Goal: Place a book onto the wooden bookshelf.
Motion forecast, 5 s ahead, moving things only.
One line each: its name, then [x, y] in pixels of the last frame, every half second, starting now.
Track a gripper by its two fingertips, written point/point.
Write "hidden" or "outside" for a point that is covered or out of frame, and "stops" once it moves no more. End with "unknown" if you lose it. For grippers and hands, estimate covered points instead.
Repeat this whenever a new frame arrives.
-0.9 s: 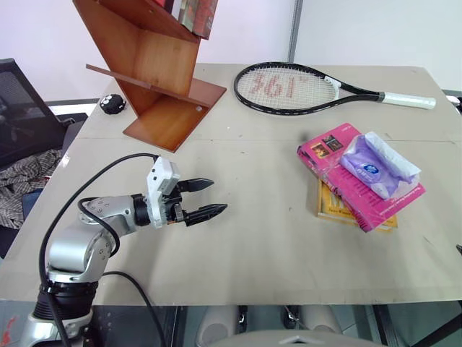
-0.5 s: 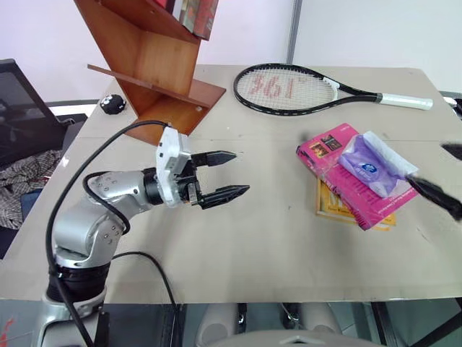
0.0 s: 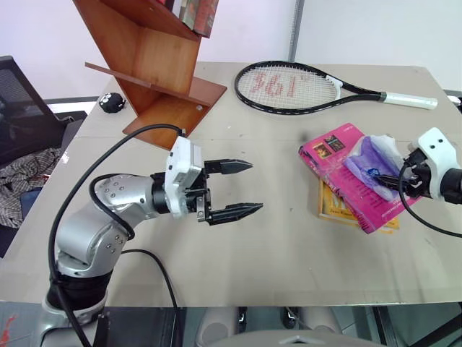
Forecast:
purple wipes pack: [378, 166] [399, 162] [454, 180] [455, 187] stops
pink book: [360, 176] [360, 176] [360, 176] [360, 176] [360, 176] [358, 177] [347, 180] [345, 183] [343, 182] [342, 181] [336, 171]
left gripper: [253, 166]/[263, 205] [258, 166]/[269, 206] [265, 163]/[275, 205] [264, 162]/[276, 204] [258, 168]/[271, 210] [253, 170]/[265, 214] [249, 173]/[262, 215] [252, 178]/[264, 210] [291, 172]/[293, 195] [330, 167]/[322, 181] [312, 156]/[308, 169]
right gripper: [381, 158]/[374, 177] [410, 157]/[406, 166] outside [422, 162]/[420, 165] [390, 160]/[389, 163] [398, 158]/[396, 161] [384, 162]/[382, 165] [396, 173]/[390, 183] [417, 186]/[399, 211] [437, 199]/[409, 239] [432, 188]/[404, 228]

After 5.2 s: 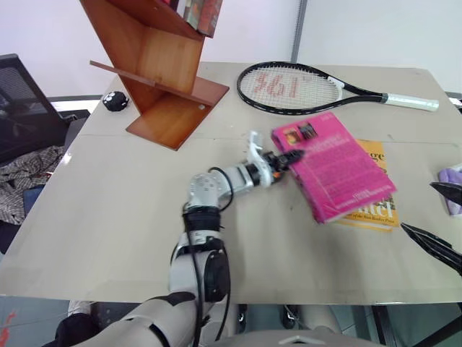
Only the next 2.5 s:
pink book: [333, 166] [243, 54] [182, 41] [150, 57] [137, 74] [134, 73]
left gripper: [305, 153]/[302, 166] [226, 60]/[220, 72] [174, 33]/[172, 51] [159, 49]/[156, 65] [153, 68]/[149, 85] [193, 62]/[202, 110]
right gripper: [430, 184]/[401, 223] [391, 144]/[367, 185] [376, 128]/[356, 170] [382, 127]/[361, 174] [385, 130]/[362, 178] [389, 137]/[366, 176]

